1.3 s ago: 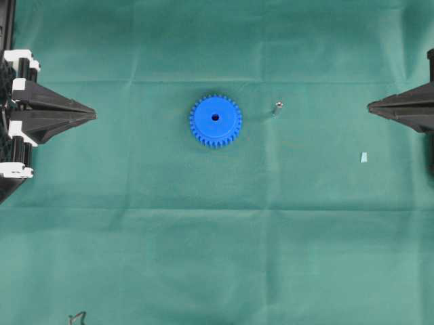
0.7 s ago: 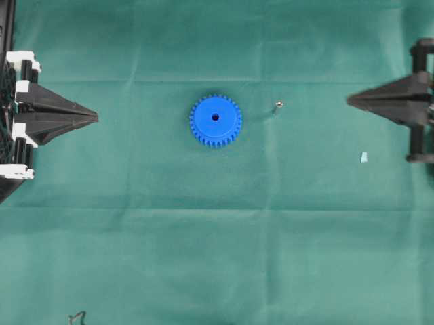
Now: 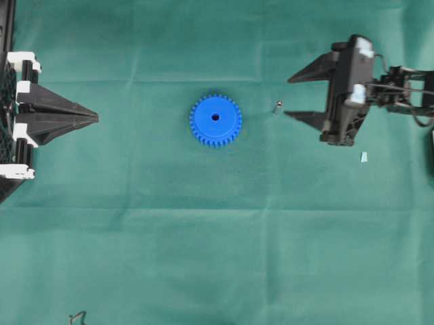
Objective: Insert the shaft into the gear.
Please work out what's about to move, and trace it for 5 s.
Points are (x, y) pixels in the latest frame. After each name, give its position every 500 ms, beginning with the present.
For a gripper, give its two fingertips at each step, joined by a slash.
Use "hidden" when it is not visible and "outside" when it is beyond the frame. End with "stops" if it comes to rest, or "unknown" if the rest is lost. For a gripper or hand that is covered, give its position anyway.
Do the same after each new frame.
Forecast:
small metal shaft: (277, 108) (277, 107) (277, 107) (277, 105) (276, 100) (267, 98) (247, 101) (222, 104) (216, 107) (216, 112) (215, 112)
robot's right gripper: (273, 115)/(281, 75) (262, 117)/(272, 83) (265, 109)/(269, 93) (266, 105)/(268, 98) (268, 97)/(270, 89) (270, 97)/(271, 89) (236, 102)/(238, 94) (206, 105)/(208, 97) (206, 107)/(208, 100) (205, 113)/(207, 105) (205, 112)/(206, 105)

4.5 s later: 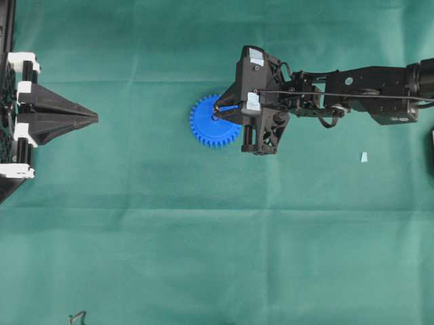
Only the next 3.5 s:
robot's right gripper: (205, 113)/(207, 105) (205, 112)/(206, 105) (203, 117)/(205, 110) (203, 119)/(204, 111) (203, 122)/(206, 109) (199, 134)/(207, 92) (215, 117)/(223, 68) (282, 112)/(289, 57)

